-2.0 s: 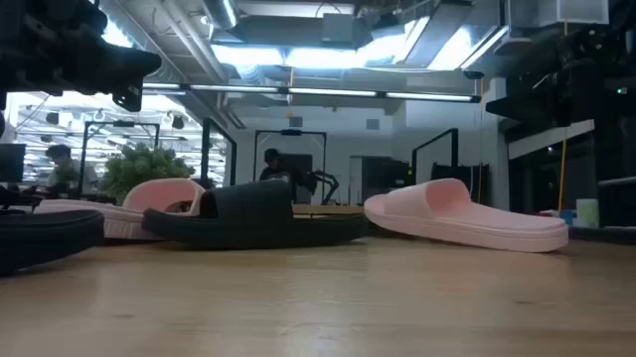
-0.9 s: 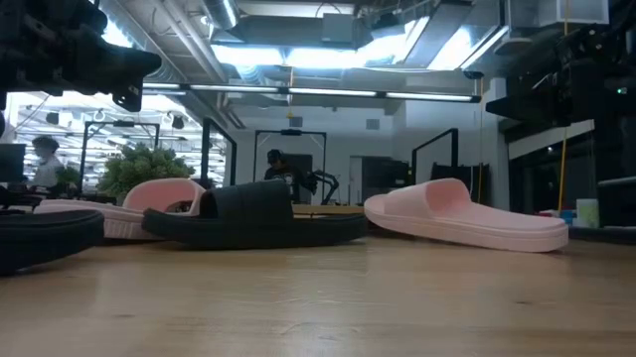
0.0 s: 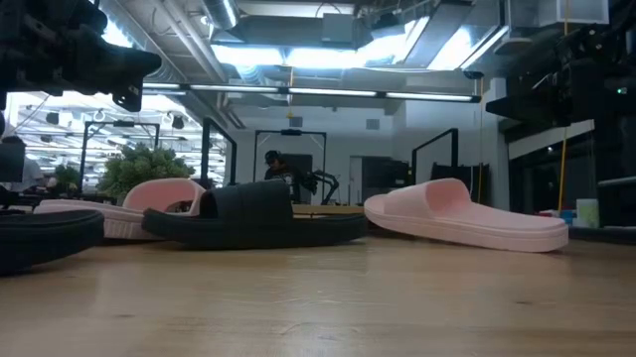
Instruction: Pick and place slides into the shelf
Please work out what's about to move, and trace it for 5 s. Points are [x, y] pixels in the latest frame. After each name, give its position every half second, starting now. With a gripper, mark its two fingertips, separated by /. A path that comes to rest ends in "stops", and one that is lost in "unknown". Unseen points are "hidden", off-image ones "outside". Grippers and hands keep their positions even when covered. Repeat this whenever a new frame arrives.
robot's left gripper: [159, 63]/[159, 63] [159, 63]/[159, 63] [159, 63]/[159, 63] [159, 63]/[159, 63] [159, 63]/[159, 63] [159, 63]/[159, 63] [161, 65]/[161, 65] [161, 73]/[161, 73] [160, 89]/[160, 89] [166, 96]/[166, 96] [168, 68]/[168, 68]
robot's right gripper: [488, 111]/[487, 112] [488, 112]/[487, 112] [488, 111]/[487, 112] [488, 112]/[487, 112] [488, 112]/[487, 112] [488, 111]/[488, 113] [488, 111]/[488, 113] [491, 105]/[489, 108] [502, 106]/[498, 109] [502, 71]/[498, 75] [498, 66]/[497, 67]

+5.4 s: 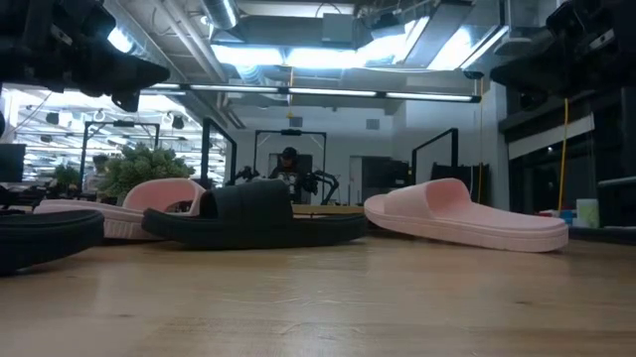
robot's left gripper: [168, 77]/[168, 77] [171, 79]/[171, 79] [168, 96]/[168, 96] [169, 89]/[169, 89] [162, 87]/[162, 87] [153, 83]/[153, 83] [156, 87]/[156, 87] [183, 118]/[183, 118] [191, 152]/[191, 152] [189, 140]/[189, 140] [195, 139]/[195, 139]
robot's right gripper: [492, 80]/[491, 81] [492, 79]/[491, 80] [493, 87]/[491, 88] stops

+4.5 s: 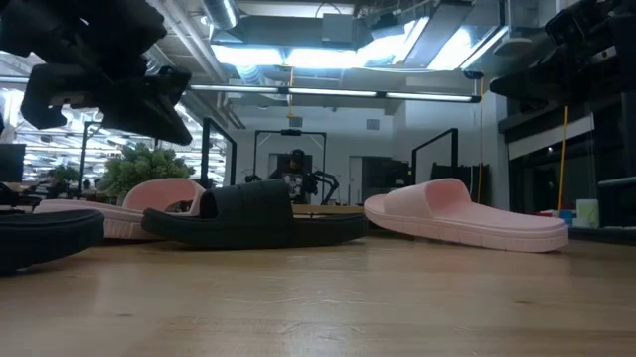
black slide sandal: [254, 220] [254, 220] [254, 220] [254, 220] [254, 220] [255, 220] [255, 220] [255, 220] [262, 201] [278, 152] [295, 103]
robot's left gripper: [189, 140]/[189, 140] [195, 139]/[195, 139] [195, 158]/[195, 158] [204, 189]/[204, 189] [206, 187]/[206, 187] [215, 176]/[204, 188] [212, 176]/[197, 192] [230, 185]/[215, 201] [227, 189]/[219, 197] [243, 171]/[242, 171] [275, 69]/[275, 69]
robot's right gripper: [494, 91]/[492, 92] [494, 91]/[492, 93] [495, 95]/[493, 96] [496, 99]/[494, 100] [496, 99]/[494, 100] [496, 99]/[494, 100] [496, 99]/[494, 100] [496, 100]/[494, 101] [496, 100]/[494, 101] [497, 105]/[495, 106] [498, 109]/[496, 110]

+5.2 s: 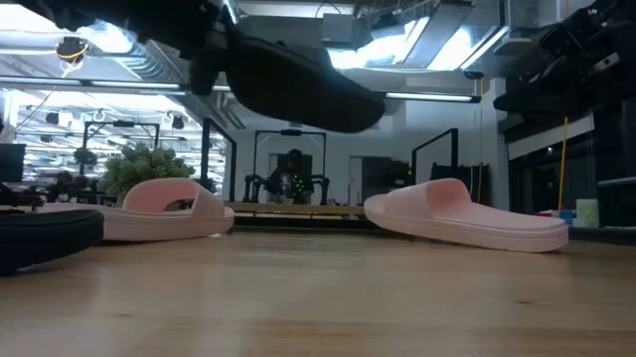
black slide sandal: [301, 83] [300, 82] [296, 94] [289, 120] [274, 144] [265, 158] [259, 165] [254, 166] [249, 171] [244, 174] [242, 179]
robot's left gripper: [272, 59]/[272, 59] [280, 59]/[280, 59] [290, 72]/[290, 72] [281, 97]/[281, 97] [270, 119]/[270, 119] [264, 133]/[264, 133] [254, 142]/[254, 142] [253, 141]/[253, 141] [245, 145]/[245, 145] [241, 150]/[241, 150] [240, 159]/[240, 159]

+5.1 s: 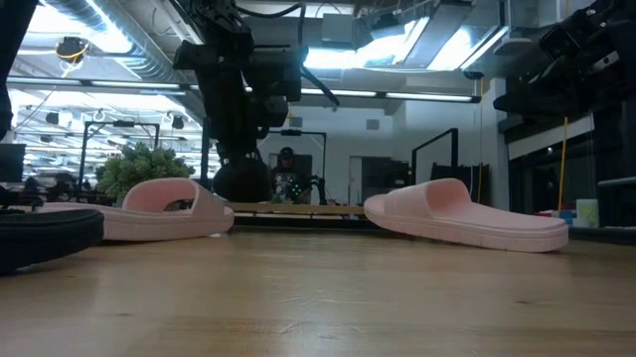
robot's left gripper: [240, 162]/[240, 162] [239, 168]/[239, 168] [240, 169]/[240, 169] [237, 169]/[237, 169] [237, 167]/[238, 172] [237, 163]/[240, 175] [240, 162]/[242, 174] [244, 136]/[247, 148] [232, 92]/[235, 97] [210, 79]/[210, 79] [123, 47]/[123, 47]

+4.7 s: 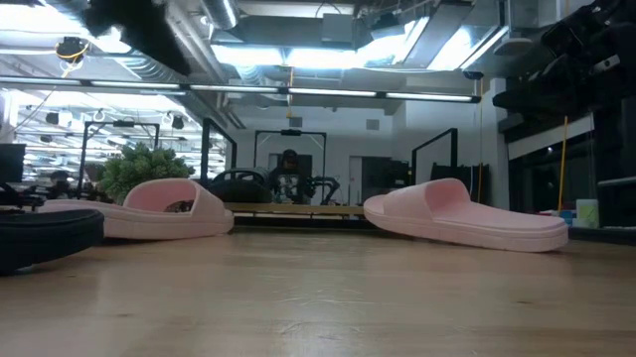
black slide sandal: [28, 237] [28, 237] [28, 237] [28, 237] [28, 237] [28, 237] [28, 237] [29, 237] [31, 221] [68, 124] [114, 91]
robot's left gripper: [186, 72]/[186, 72] [71, 20]/[71, 20] outside outside outside outside outside outside outside [31, 40]/[30, 40] [174, 66]/[174, 66]
robot's right gripper: [498, 105]/[495, 107] [499, 108]/[497, 110] [499, 107]/[497, 109] [501, 105]/[501, 105] [502, 105]/[501, 105] [502, 104]/[500, 106] [502, 105]/[500, 106] [502, 105]/[500, 106] [502, 106]/[501, 107] [503, 106]/[501, 107] [500, 69]/[499, 70]

